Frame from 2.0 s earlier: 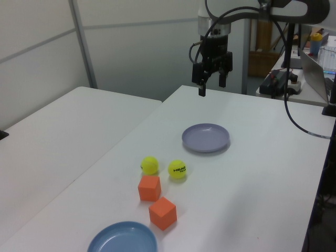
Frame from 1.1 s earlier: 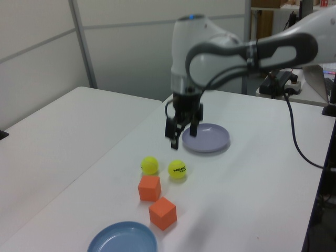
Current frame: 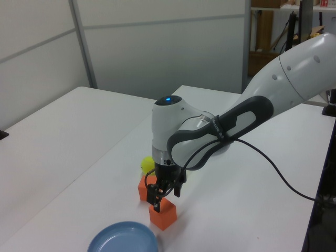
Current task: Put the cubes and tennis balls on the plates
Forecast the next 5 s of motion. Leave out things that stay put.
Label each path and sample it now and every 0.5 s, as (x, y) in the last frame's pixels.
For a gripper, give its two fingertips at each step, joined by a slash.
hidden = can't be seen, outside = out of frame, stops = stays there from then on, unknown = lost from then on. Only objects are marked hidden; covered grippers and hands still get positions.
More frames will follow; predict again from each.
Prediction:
orange cube: (163, 213) (164, 213) (164, 213) (151, 202) (133, 225) (126, 239) (124, 242) stops
gripper: (177, 196)/(158, 210) (176, 202)/(157, 217) (173, 208)/(156, 221) (159, 197)/(146, 207) (136, 217)/(123, 231) (132, 234)/(121, 249) (132, 227)/(113, 248) (143, 164)/(133, 183) (154, 151)/(148, 168) (154, 162)/(149, 178) (157, 174)/(153, 190)

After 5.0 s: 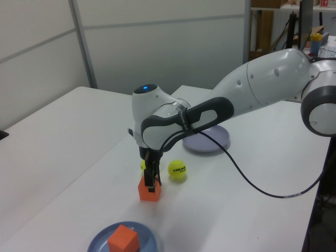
orange cube: (150, 188) (150, 188) (144, 188) (124, 201) (125, 228) stops
gripper: (157, 174)/(153, 190) (160, 183)/(155, 199) (154, 186)/(151, 197) (135, 197)/(132, 210) (135, 223)/(133, 239) (136, 215)/(129, 236) (150, 158)/(138, 176) (186, 137)/(171, 149) (187, 151)/(172, 163) (190, 156)/(176, 168) (190, 163)/(176, 176)

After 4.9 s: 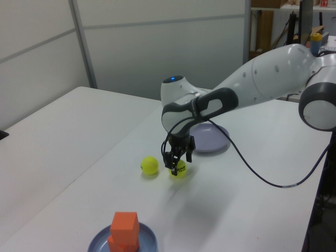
yellow tennis ball with HEAD logo: (177, 169) (178, 168) (191, 131) (204, 128) (207, 133) stops
yellow tennis ball: (150, 165) (150, 165) (150, 165) (150, 165) (150, 165) (150, 165) (150, 165) (150, 165) (150, 165) (149, 166) (156, 142)
gripper: (190, 162)/(177, 174) (186, 170)/(177, 179) (192, 136)/(183, 143) (213, 129)/(205, 136) (214, 137)/(206, 144) (213, 117)/(200, 126) (180, 123)/(168, 132) (161, 146)/(149, 157) (159, 159)/(147, 170) (158, 166)/(149, 175) (154, 147)/(146, 154)

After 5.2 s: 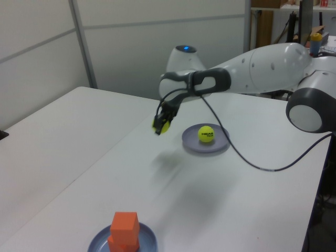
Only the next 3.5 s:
yellow tennis ball with HEAD logo: (206, 134) (206, 134) (211, 134) stops
yellow tennis ball: (161, 124) (187, 127) (196, 132) (192, 132) stops
gripper: (168, 127)/(159, 134) (197, 125)/(189, 132) (205, 132)/(197, 139) (208, 113)/(197, 122) (211, 90)/(195, 95) (206, 88)/(188, 94) (208, 90)/(191, 97) (208, 90)/(191, 97)

